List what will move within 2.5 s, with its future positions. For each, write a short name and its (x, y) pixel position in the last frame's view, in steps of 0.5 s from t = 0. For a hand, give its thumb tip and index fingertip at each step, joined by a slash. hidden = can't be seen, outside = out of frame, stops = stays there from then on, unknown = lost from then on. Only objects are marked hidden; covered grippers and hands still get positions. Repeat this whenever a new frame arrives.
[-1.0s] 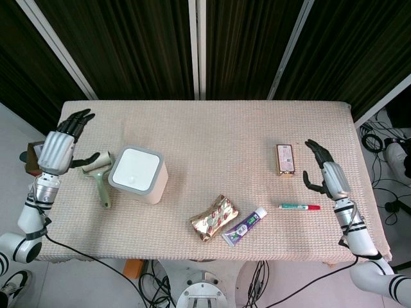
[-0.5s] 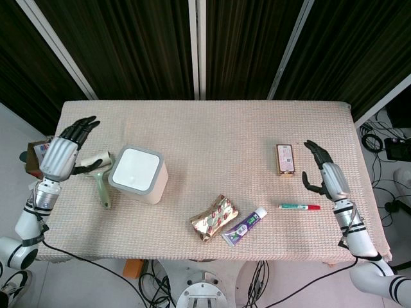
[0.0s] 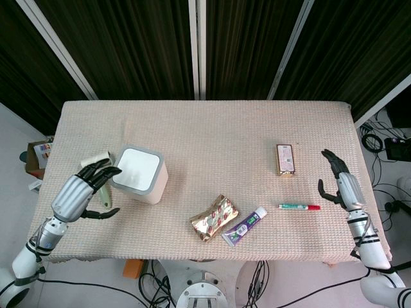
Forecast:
left robot hand: (119, 209)/(121, 170) (130, 219)/(134, 176) (134, 216)/(138, 175) (136, 216)/(139, 176) (110, 210)/(105, 169) (70, 229)/(57, 193)
right robot hand: (320, 180)/(322, 152) (328, 185)/(329, 158) (327, 186)/(327, 160) (328, 185)/(329, 158) (331, 187)/(333, 160) (349, 224)/(355, 195)

